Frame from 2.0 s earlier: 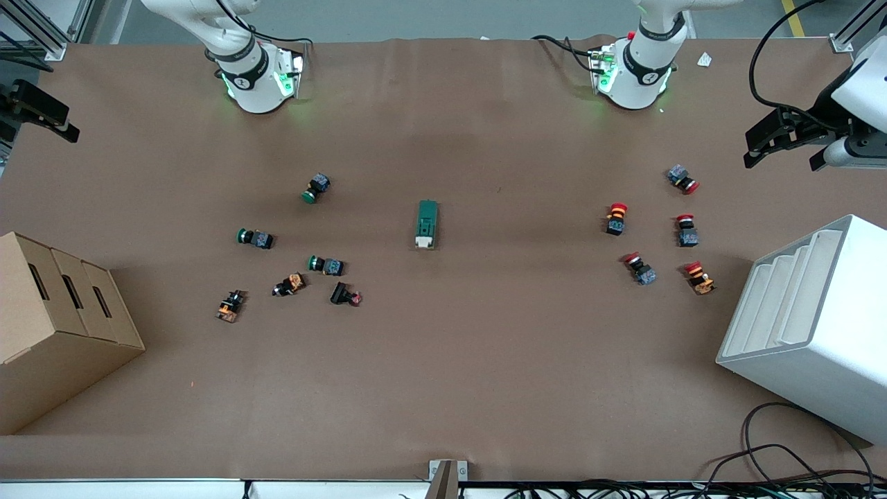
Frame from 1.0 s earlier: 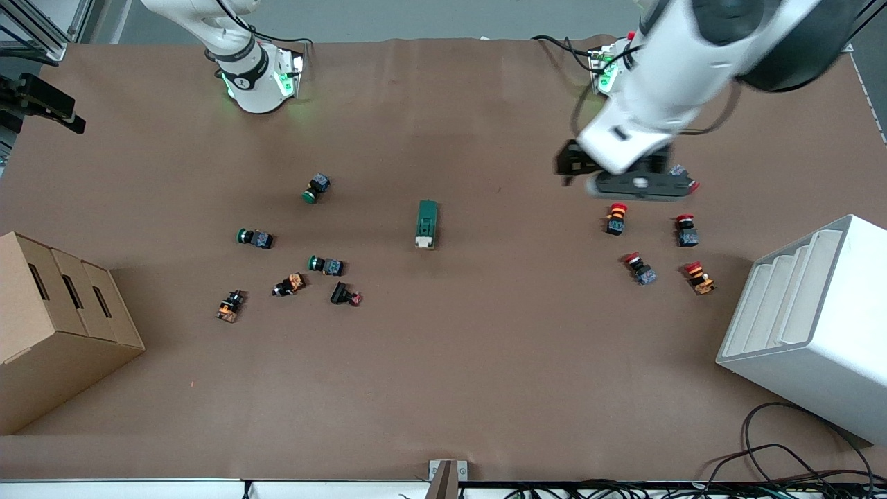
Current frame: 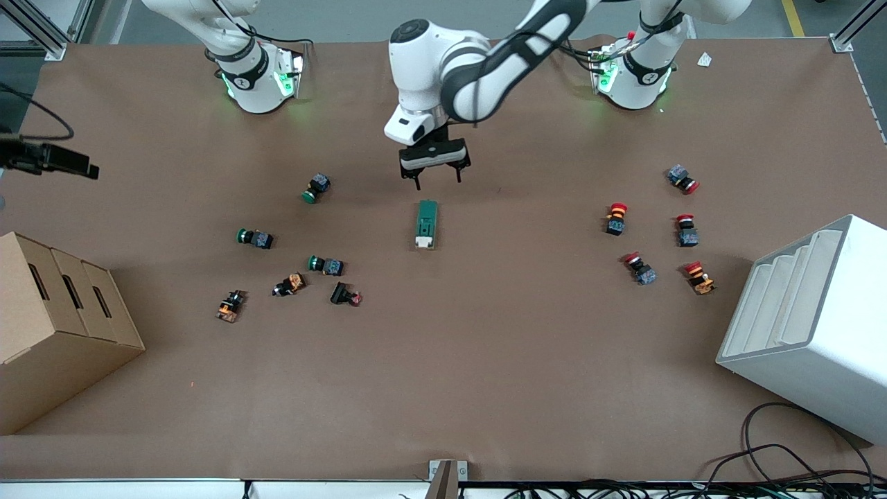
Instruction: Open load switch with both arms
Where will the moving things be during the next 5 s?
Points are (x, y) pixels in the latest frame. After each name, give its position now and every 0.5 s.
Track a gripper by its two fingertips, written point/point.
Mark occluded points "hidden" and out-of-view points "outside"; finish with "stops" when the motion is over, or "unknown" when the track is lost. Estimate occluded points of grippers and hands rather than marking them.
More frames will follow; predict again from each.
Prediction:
robot's left gripper: (420, 188)/(457, 181) (409, 196)/(443, 193) (412, 208)/(445, 207) stops
robot's right gripper: (44, 170)/(96, 173) (101, 196)/(146, 210) (213, 209)/(249, 237) (304, 214)/(326, 250) (378, 229)/(388, 265) (414, 218)/(419, 253) (422, 208)/(426, 244) (422, 192)/(428, 228) (420, 178)/(427, 213) (422, 170)/(429, 205) (421, 171)/(428, 205)

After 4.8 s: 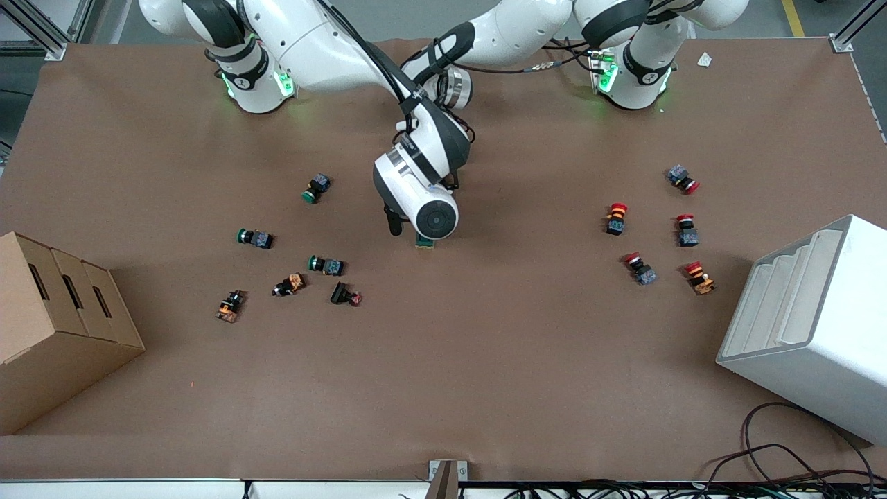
robot's left gripper: (411, 205)/(444, 207) (411, 206)/(444, 207) (417, 209)/(450, 207) (403, 203)/(439, 195) (431, 222)/(473, 208) (503, 256)/(549, 240) (542, 271)/(590, 258) (624, 264)/(678, 256) (730, 222)/(790, 221) (749, 178)/(810, 179) (747, 157)/(807, 157)
robot's right gripper: (422, 170)/(429, 205) (403, 182)/(413, 217) (320, 233)/(349, 263) (215, 259)/(258, 272) (140, 263)/(188, 266) (77, 247)/(128, 248) (55, 244)/(105, 244) (47, 240)/(98, 240) (54, 236)/(105, 235) (39, 219)/(92, 218) (31, 187)/(85, 185)

